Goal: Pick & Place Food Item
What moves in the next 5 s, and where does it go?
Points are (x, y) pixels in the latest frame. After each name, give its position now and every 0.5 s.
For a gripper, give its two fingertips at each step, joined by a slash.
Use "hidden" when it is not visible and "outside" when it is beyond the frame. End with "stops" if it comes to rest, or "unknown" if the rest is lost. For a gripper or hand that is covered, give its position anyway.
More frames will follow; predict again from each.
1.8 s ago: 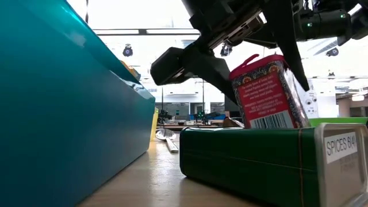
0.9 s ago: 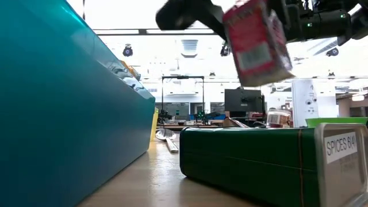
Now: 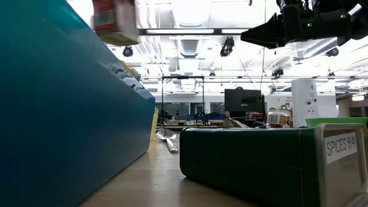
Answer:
robot's left gripper: (106, 13)/(129, 3) (36, 9)/(66, 3) outside/(8, 17) outside outside outside outside outside outside (11, 36)/(54, 11) (88, 42)/(110, 21)

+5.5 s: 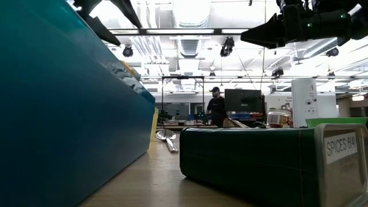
robot's left gripper: (121, 41)/(140, 25) (128, 47)/(145, 30) (158, 54)/(174, 34) (181, 91)/(200, 75) (212, 121)/(233, 104) (216, 136)/(238, 120) (219, 131)/(243, 117) (221, 114)/(248, 102) (225, 135)/(255, 127) (216, 143)/(245, 138) (197, 141)/(222, 144)
robot's right gripper: (240, 35)/(240, 39) (240, 35)/(240, 39) (240, 35)/(240, 39) (240, 35)/(240, 39) (240, 38)/(240, 41) (241, 40)/(240, 43) (241, 41)/(240, 44) (241, 41)/(240, 44) (241, 44)/(240, 46) stops

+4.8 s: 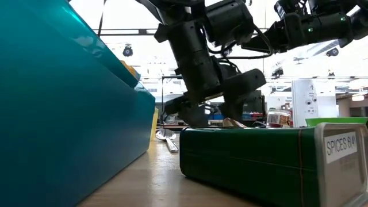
plastic-wrapped pastry: (229, 132) (224, 132) (220, 132) (215, 132) (212, 132) (210, 132) (210, 132) (210, 132) (209, 130) (203, 103) (188, 60)
robot's left gripper: (205, 142)/(232, 142) (189, 140)/(213, 145) (189, 139)/(215, 141) (186, 141)/(211, 143) (192, 142)/(205, 142) (194, 142)/(203, 142) (199, 142)/(199, 142) (199, 135)/(199, 135) (203, 113)/(203, 113) (200, 83)/(200, 83) (189, 38)/(189, 38)

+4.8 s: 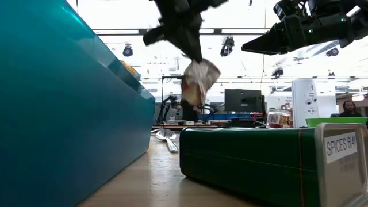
plastic-wrapped pastry: (199, 82) (171, 29) hidden hidden hidden hidden hidden hidden hidden hidden hidden
robot's left gripper: (197, 57)/(197, 57) (169, 7)/(169, 7) outside outside outside outside outside outside outside outside outside

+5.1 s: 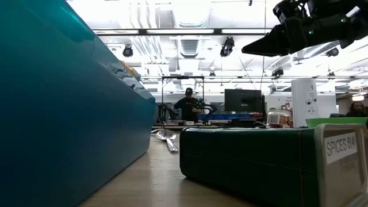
robot's left gripper: outside outside outside (192, 8)/outside (167, 20)/(166, 5) (156, 23)/(154, 10) stops

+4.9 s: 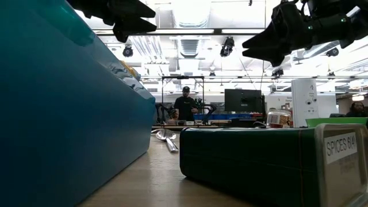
robot's left gripper: (155, 25)/(154, 12) (155, 25)/(153, 12) (155, 25)/(153, 12) (155, 25)/(153, 12) (155, 25)/(153, 12) (155, 25)/(153, 12) (155, 25)/(153, 12) (155, 25)/(153, 13) (155, 26)/(153, 13) (154, 29)/(152, 17) (153, 31)/(151, 20)
robot's right gripper: (242, 46)/(242, 54) (249, 37)/(245, 46) (266, 36)/(262, 42) (291, 43)/(288, 53) (298, 61)/(293, 78) (301, 94)/(296, 102) (292, 119)/(292, 126) (281, 138)/(284, 141) (278, 141)/(284, 144) (273, 140)/(280, 140) (268, 136)/(277, 136)

